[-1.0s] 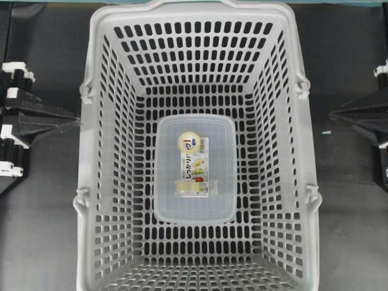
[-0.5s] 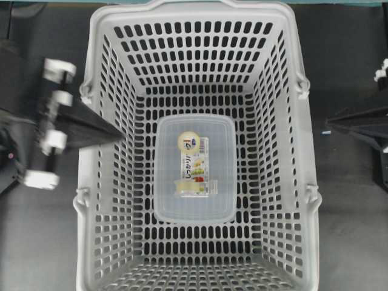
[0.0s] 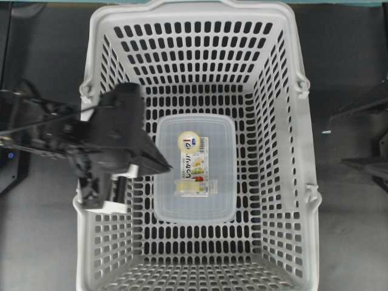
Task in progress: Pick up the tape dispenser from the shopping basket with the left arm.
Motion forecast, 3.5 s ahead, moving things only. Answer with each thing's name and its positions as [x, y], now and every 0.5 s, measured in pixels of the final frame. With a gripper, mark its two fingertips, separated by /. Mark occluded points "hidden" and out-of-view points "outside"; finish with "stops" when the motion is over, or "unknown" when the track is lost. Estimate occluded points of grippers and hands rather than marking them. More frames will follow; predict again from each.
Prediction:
clear tape dispenser with yellowish tape: [196, 188] [196, 188] [196, 188] [196, 188] [200, 180] [206, 171] [208, 167] [209, 168]
left gripper: [172, 167]/[171, 169] [190, 161]/[187, 197] [191, 170]/[189, 196] [192, 178]/[190, 196] [195, 171]/[193, 188] [200, 161]/[197, 178] [202, 158]/[199, 174] [202, 159]/[199, 175]
right gripper: [331, 117]/[341, 161] [335, 119]/[345, 162] [339, 121]/[349, 162] [343, 122]/[354, 161] [345, 121]/[355, 161] stops

